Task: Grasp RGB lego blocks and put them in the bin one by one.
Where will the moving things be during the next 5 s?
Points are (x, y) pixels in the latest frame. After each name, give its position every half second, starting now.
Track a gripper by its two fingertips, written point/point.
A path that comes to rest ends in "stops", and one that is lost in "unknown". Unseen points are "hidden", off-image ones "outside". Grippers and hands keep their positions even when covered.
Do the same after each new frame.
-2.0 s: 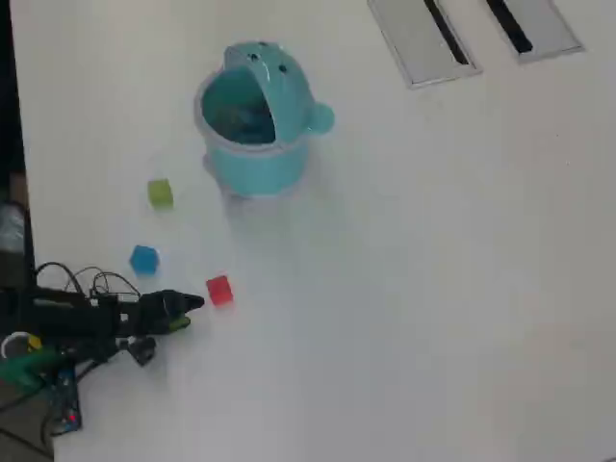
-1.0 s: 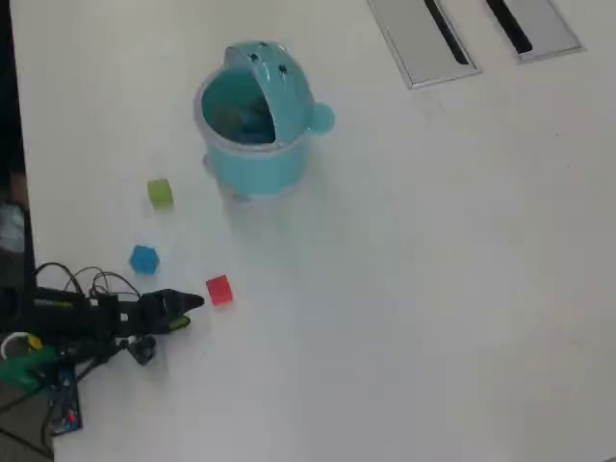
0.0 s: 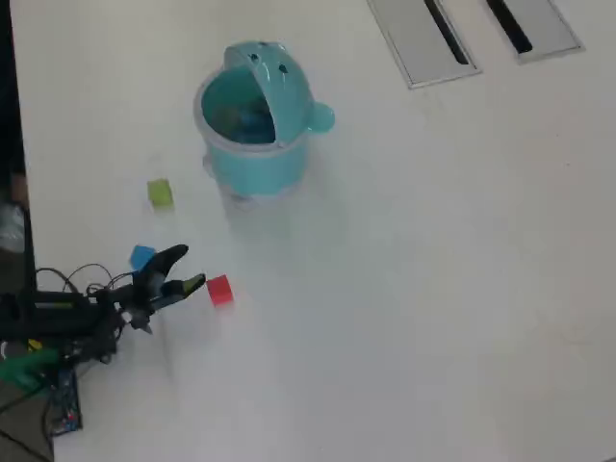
red block: (219, 290) (219, 290) (219, 290) (219, 290) (219, 290) (219, 290) (220, 290) (222, 291) (218, 277) (203, 239) (181, 187)
gripper: (192, 250)/(201, 271) (183, 239)/(196, 261) (187, 257)/(198, 277) (185, 269)/(196, 287) (196, 264)/(206, 282) (210, 271)/(218, 289) (214, 277)/(223, 294) (223, 287)/(229, 300) (221, 265)/(227, 277) (200, 233)/(208, 247) (174, 176)/(187, 186)

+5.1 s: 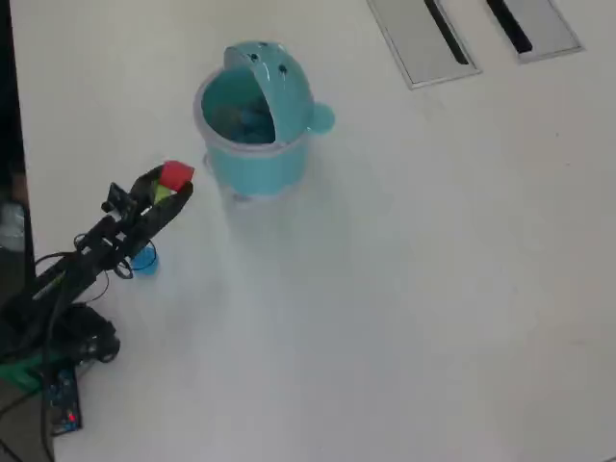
red block: (176, 176) (179, 139) (197, 100) (215, 93) hidden hidden hidden hidden hidden hidden hidden
gripper: (172, 164)/(185, 173) (173, 128)/(187, 136) (192, 86)/(206, 93) (216, 85)/(230, 92) (211, 91)/(230, 98) (174, 106)/(194, 113) (150, 124)/(172, 130) (136, 148)/(158, 153) (133, 163)/(155, 165) (132, 179)/(153, 179) (133, 191)/(154, 191)

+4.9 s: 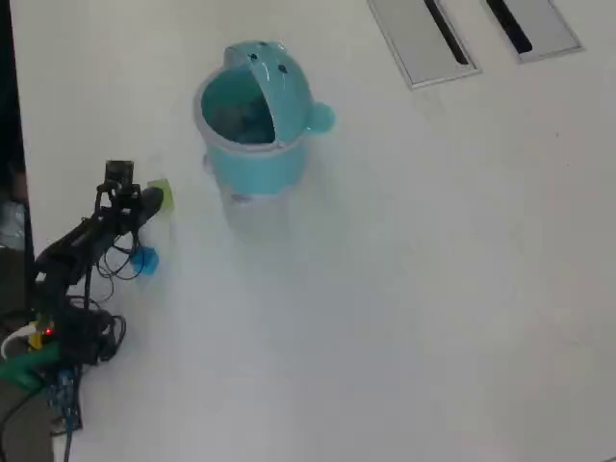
green block: (160, 193) (160, 193) (160, 193) (159, 192) (155, 191) (145, 167) (144, 128) (163, 89) (190, 77) (220, 88) (259, 127)
gripper: (132, 190)/(153, 190) (138, 184)/(158, 183) (146, 182)/(166, 182) (148, 187)/(168, 186) (148, 186)/(161, 187) (138, 164)/(152, 165) (124, 99)/(141, 102) (141, 69)/(158, 72) (184, 65)/(199, 70) (215, 79)/(229, 85) (213, 77)/(233, 85)

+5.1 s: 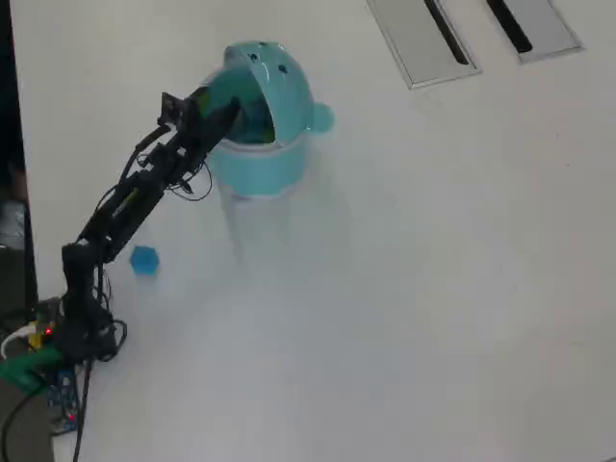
gripper: (209, 84)/(229, 92) (169, 131)/(189, 139) (141, 168)/(161, 175) (144, 206)/(164, 212) (140, 233)/(161, 239) (135, 247)/(156, 252) (133, 253)/(155, 258) (136, 254)/(154, 258) (143, 219)/(153, 221) (136, 229)/(152, 233) (138, 244)/(154, 248)

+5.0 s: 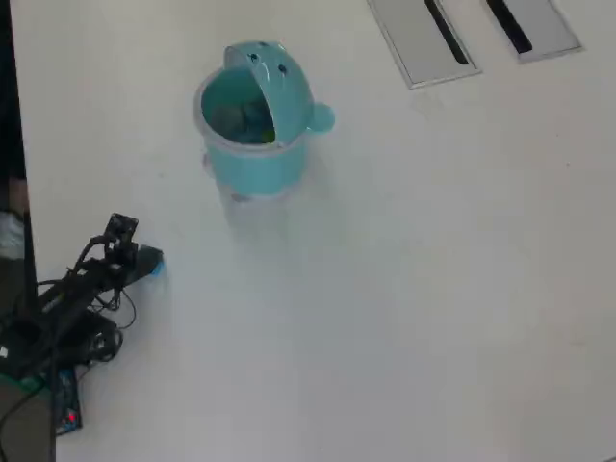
blue block: (150, 261) (148, 259) (148, 258) (148, 258) (144, 233) (146, 182) (157, 92) (214, 88) (247, 100) hidden hidden
gripper: (138, 244)/(154, 248) (136, 262)/(152, 266) (135, 262)/(151, 266) (134, 251)/(153, 254) (138, 255)/(152, 257) (129, 197)/(144, 201) (146, 87)/(162, 93) (216, 83)/(229, 91) (236, 88)/(252, 98) (227, 95)/(244, 106) (210, 103)/(228, 117)

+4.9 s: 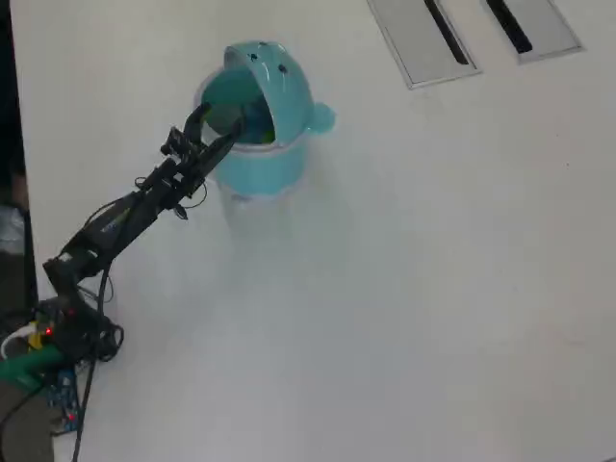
gripper: (213, 100)/(231, 113) (197, 117)/(217, 134) (186, 135)/(206, 154) (176, 154)/(196, 174) (188, 186)/(204, 205) (202, 233)/(213, 250) (190, 252)/(201, 269) (188, 258)/(200, 274) (209, 289)/(204, 303) (202, 302)/(190, 316) (202, 302)/(190, 316)

